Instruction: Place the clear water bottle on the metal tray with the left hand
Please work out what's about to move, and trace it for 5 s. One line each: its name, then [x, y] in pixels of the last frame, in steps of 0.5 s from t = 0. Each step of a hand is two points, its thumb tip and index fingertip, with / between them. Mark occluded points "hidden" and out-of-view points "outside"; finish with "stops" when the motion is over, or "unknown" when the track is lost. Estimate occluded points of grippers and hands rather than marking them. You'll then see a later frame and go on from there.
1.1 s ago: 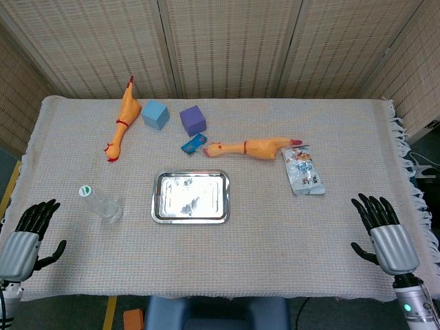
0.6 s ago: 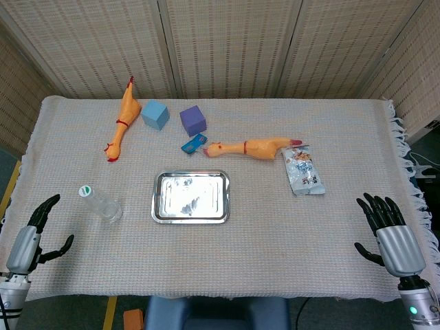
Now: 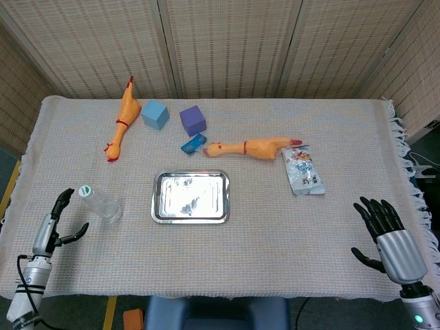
clear water bottle: [102, 204] [102, 204] [105, 204] [99, 201] [80, 196] [83, 199] [97, 201] [87, 195] [100, 196] [104, 195] [131, 198]
left robot hand: [87, 223]/[74, 190] [103, 217]/[88, 182] [111, 212]/[102, 184] [105, 208]/[101, 186] [88, 202]/[81, 181] [90, 205]/[85, 184] [104, 208]/[101, 185] [95, 202]/[90, 179] [107, 204]/[104, 181] [111, 204]/[109, 180] [136, 206]/[137, 182]
right robot hand: [353, 249]/[355, 204] [353, 249]/[354, 204] [353, 248]/[353, 203] [353, 249]/[352, 204] [351, 251]/[350, 205] [351, 251]/[350, 206] [351, 252]/[349, 206] [350, 252]/[348, 207] [350, 253]/[347, 208] stops

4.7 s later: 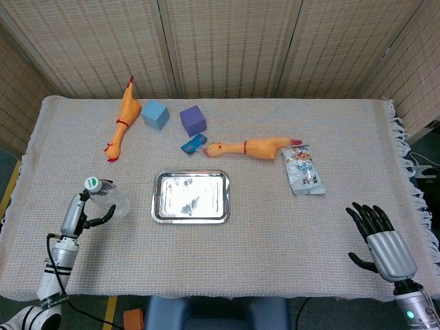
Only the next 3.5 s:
clear water bottle: [108, 197] [147, 198] [166, 195] [178, 193] [177, 193] [175, 192] [171, 192] [171, 192]
left robot hand: [114, 206]/[113, 181] [151, 207]/[153, 183] [171, 204]/[172, 178] [183, 202]/[183, 174] [181, 204]/[180, 172] [179, 206]/[176, 170] [169, 208]/[166, 171] [102, 223]/[99, 187]

